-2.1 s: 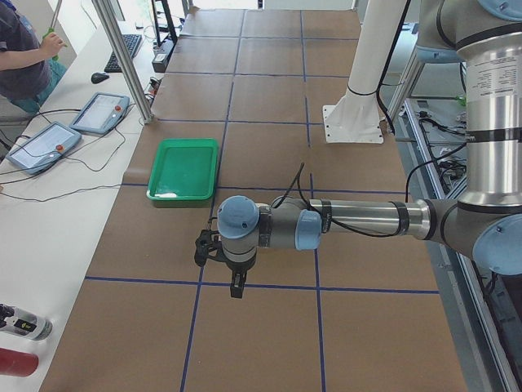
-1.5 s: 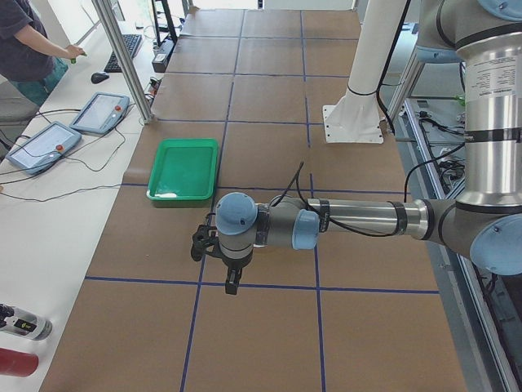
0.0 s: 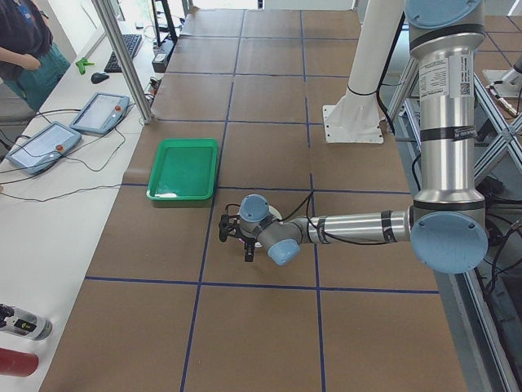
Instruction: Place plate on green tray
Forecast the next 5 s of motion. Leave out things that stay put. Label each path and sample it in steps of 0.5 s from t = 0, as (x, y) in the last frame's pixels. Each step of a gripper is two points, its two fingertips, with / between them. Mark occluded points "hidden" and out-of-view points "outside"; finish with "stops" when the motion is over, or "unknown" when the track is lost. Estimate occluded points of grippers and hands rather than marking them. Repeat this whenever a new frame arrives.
white plate with yellow utensil: (261, 226) (261, 226) (261, 226) (266, 225) (271, 221) (268, 209) (235, 184) (211, 172) (198, 168) (185, 165) (183, 165)
robot gripper: (249, 261)/(250, 247) (250, 258)/(251, 246) (252, 255)/(253, 245) (256, 255)/(257, 246) (260, 252)/(261, 244) (258, 238)/(259, 233) (221, 206)/(222, 202) (198, 188)/(199, 184) (187, 184)/(188, 179) (176, 179)/(177, 174) (175, 180)/(176, 174)

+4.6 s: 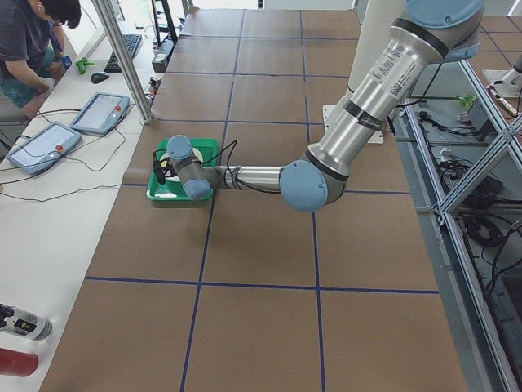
robot gripper: (174, 178)/(175, 173) (175, 180)/(177, 174) (177, 182)/(179, 175) (179, 182)/(181, 174) (181, 175)/(183, 166) (178, 177)/(181, 169) (182, 192)/(185, 185) (195, 225)/(198, 218) (208, 259)/(210, 252) (218, 283)/(220, 276) (223, 288)/(225, 281)

